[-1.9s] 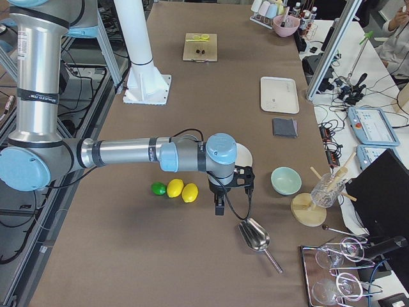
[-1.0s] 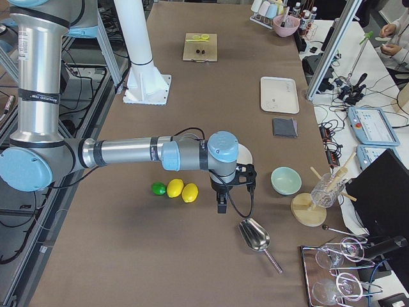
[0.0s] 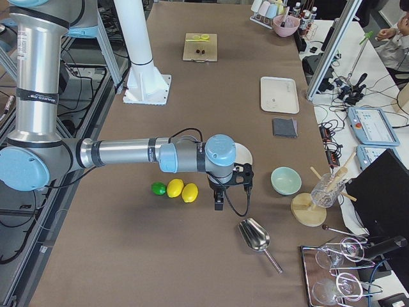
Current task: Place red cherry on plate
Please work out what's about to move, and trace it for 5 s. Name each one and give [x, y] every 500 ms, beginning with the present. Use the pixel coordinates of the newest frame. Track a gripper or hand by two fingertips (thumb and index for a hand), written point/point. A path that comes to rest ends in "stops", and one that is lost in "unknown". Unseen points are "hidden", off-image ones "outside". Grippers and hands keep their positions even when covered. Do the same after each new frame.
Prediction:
round cream plate: [233, 159] [233, 159] [233, 159] [233, 159] [233, 159] [233, 159] [233, 159] [231, 159] [229, 157] [224, 135] [219, 112]
right gripper: [219, 210]/[219, 205] [219, 203]/[219, 198] [219, 197]/[219, 192] [219, 191]/[219, 186] [229, 183]/[229, 178] [234, 180]/[233, 174] [235, 178]/[234, 173] [235, 181]/[234, 175] [235, 182]/[234, 176] [229, 155]/[228, 150] [222, 129]/[222, 124]
hand on the left: [382, 36]/[376, 38] [382, 36]/[376, 39] [381, 37]/[375, 40] [381, 38]/[374, 40] [381, 36]/[375, 38] [388, 30]/[385, 29] [399, 20]/[401, 15] [403, 18]/[406, 12] [403, 18]/[406, 13] [397, 22]/[398, 20] [391, 27]/[390, 27]
hand on the right: [403, 21]/[405, 15] [403, 22]/[405, 16] [404, 23]/[405, 17] [404, 24]/[405, 18] [391, 32]/[388, 33] outside outside outside outside outside outside

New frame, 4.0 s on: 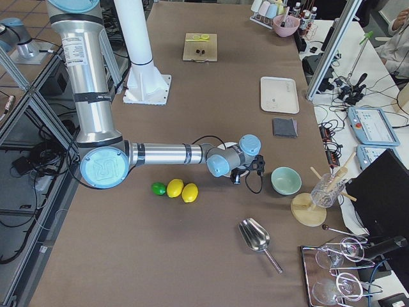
round cream plate: [229, 159] [224, 136] [219, 114] [214, 92] [209, 89] [204, 88] stops
dark red cherry pair: [201, 52] [201, 52] [201, 52] [201, 52] [201, 52] [201, 52] [201, 52] [201, 52] [201, 55] [201, 63] [202, 71]
right gripper: [235, 184]/[234, 178] [229, 157]/[228, 152] [223, 130]/[222, 126] [217, 104]/[217, 100] [211, 101]/[211, 98] [206, 99]/[206, 96] [208, 99]/[208, 96] [209, 99]/[209, 95] [212, 105]/[212, 101] [217, 122]/[217, 118] [221, 139]/[221, 135]
left gripper: outside outside outside [210, 42]/[210, 39] [206, 48]/[206, 45] [203, 53]/[203, 51] [203, 53]/[203, 51] [204, 53]/[204, 51] [204, 55]/[204, 53] [204, 63]/[204, 61] [205, 71]/[205, 69]
hand on the left: [403, 17]/[406, 12] [397, 22]/[398, 19] [392, 27]/[390, 27] [386, 31]/[382, 34] outside outside outside outside [381, 46]/[379, 47] [390, 33]/[390, 33] [399, 21]/[400, 18]

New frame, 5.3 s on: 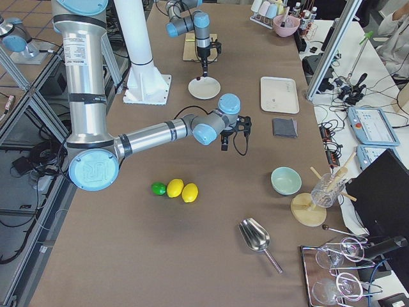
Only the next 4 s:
right gripper: [224, 151]/[224, 146] [224, 163]/[224, 158] [223, 176]/[223, 170] [222, 189]/[222, 184] [222, 202]/[222, 197] [221, 215]/[221, 210] [218, 219]/[218, 214] [215, 220]/[215, 215] [215, 219]/[215, 214]
left gripper: [205, 76]/[205, 74] [211, 60]/[211, 58] [217, 45]/[217, 42] outside outside outside outside outside outside
hand on the left: [405, 13]/[408, 9] [405, 13]/[408, 9] [405, 14]/[408, 10] [401, 16]/[404, 11] [396, 18]/[400, 13] [392, 20]/[396, 15] [380, 27]/[379, 26] [366, 36]/[359, 40] [364, 36]/[357, 42]

